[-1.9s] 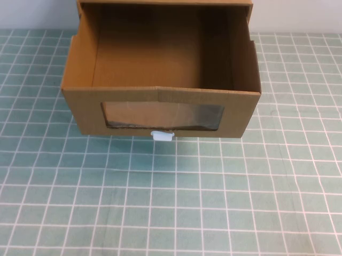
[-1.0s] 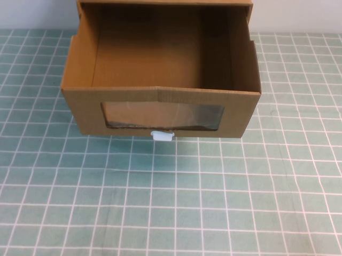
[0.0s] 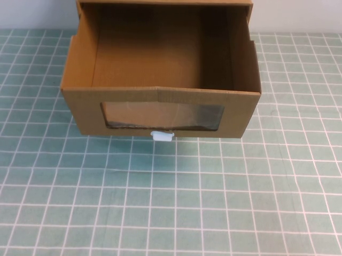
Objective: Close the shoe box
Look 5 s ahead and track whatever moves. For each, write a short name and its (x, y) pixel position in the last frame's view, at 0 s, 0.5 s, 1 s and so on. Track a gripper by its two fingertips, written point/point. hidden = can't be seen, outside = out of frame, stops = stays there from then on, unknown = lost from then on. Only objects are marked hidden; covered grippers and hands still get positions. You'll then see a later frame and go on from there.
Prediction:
brown cardboard shoe box drawer: (162, 72) (162, 72) (162, 72) (162, 72) (163, 73) (164, 67) (164, 63) (163, 60) (162, 57) (164, 49) (165, 43)
robot's right gripper: outside outside outside (288, 80)/(289, 80) (211, 115)/(211, 115) (180, 97)/(180, 97) (151, 64)/(151, 64) (142, 66)/(142, 66) (155, 133)/(156, 132) (158, 85)/(158, 85) (160, 85)/(160, 85)

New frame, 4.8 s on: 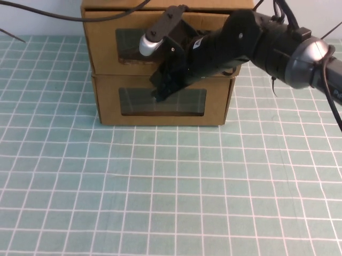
robot's right gripper: (158, 78)/(158, 78) (168, 55)/(168, 55) outside outside outside outside outside outside outside outside outside

